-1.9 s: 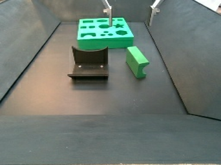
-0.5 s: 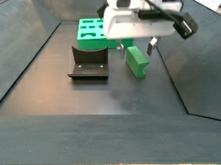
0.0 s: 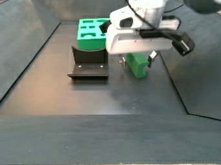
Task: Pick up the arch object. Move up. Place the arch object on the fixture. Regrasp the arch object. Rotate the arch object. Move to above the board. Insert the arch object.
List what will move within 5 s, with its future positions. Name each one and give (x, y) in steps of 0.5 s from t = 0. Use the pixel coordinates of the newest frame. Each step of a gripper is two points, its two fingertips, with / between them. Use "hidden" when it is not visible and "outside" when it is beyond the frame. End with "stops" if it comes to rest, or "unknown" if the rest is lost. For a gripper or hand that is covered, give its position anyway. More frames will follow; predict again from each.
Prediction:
green arch block: (137, 62) (137, 62) (136, 62) (137, 58) (138, 54) (139, 50) (141, 35) (137, 25) (128, 19) (120, 13) (110, 11)
gripper: (124, 69)/(147, 67) (125, 74)/(147, 71) (131, 74)/(141, 72) (131, 74)/(141, 72) (132, 73)/(142, 72) (133, 63)/(144, 61) (134, 49)/(146, 48) (138, 30)/(150, 29) (129, 22)/(142, 23) (114, 21)/(127, 23) (101, 22)/(113, 23)

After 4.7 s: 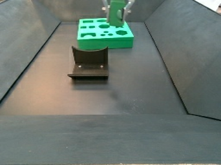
green arch block: (117, 10) (106, 11) (96, 11) (89, 13) (88, 25) (88, 44) (88, 55) stops
gripper: (109, 21)/(121, 23) (96, 22)/(108, 24) (86, 22)/(101, 23) (81, 22)/(95, 21) (83, 33)/(96, 33) (84, 52)/(96, 52) (84, 67)/(95, 67) (76, 65)/(101, 65) (72, 49)/(99, 50) (70, 31)/(99, 31) (72, 4)/(101, 4)

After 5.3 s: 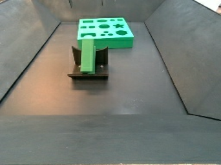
green arch block: (88, 56) (88, 56) (88, 56) (88, 56) (88, 56) (88, 56) (88, 56) (88, 56) (88, 56) (97, 52) (114, 36)
gripper: (72, 6)/(101, 4) (72, 7)/(101, 5) (72, 7)/(102, 5) (72, 6)/(103, 4) (72, 5)/(103, 2) (75, 18)/(105, 15) (78, 40)/(104, 39) (78, 54)/(103, 53) (78, 55)/(103, 54) (89, 50)/(100, 50) (102, 34)/(115, 34)

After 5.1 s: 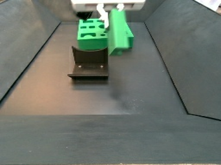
green arch block: (118, 32) (140, 12) (152, 5) (147, 8) (146, 9) (145, 10) (145, 10) (145, 10) (145, 10) (144, 13) (142, 27)
gripper: (106, 30)/(119, 30) (127, 8)/(142, 8) outside outside/(149, 0) outside/(149, 1) outside/(150, 1) outside/(150, 2) outside/(148, 3) outside/(147, 3) (143, 0)/(146, 4) (140, 20)/(143, 24)

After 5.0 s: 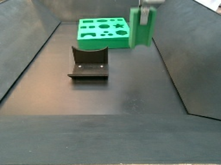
green arch block: (142, 27) (139, 44) (137, 57) stops
gripper: (140, 20)/(143, 24) (138, 36)/(140, 42) (135, 49)/(137, 55) (134, 47)/(138, 58) (135, 35)/(140, 47) (136, 27)/(144, 39) (132, 28)/(149, 39) (129, 29)/(152, 38) (127, 31)/(154, 36) (126, 33)/(154, 34) (126, 41)/(152, 42)

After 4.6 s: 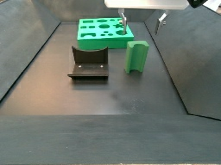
green arch block: (137, 57) (138, 55) (138, 53) (140, 49) (142, 33) (145, 16) hidden hidden hidden hidden (110, 0)
gripper: (126, 33)/(153, 34) (126, 44)/(152, 44) (129, 55)/(144, 55) (131, 47)/(142, 48) (133, 33)/(146, 34) (136, 10)/(151, 12) outside outside outside outside outside

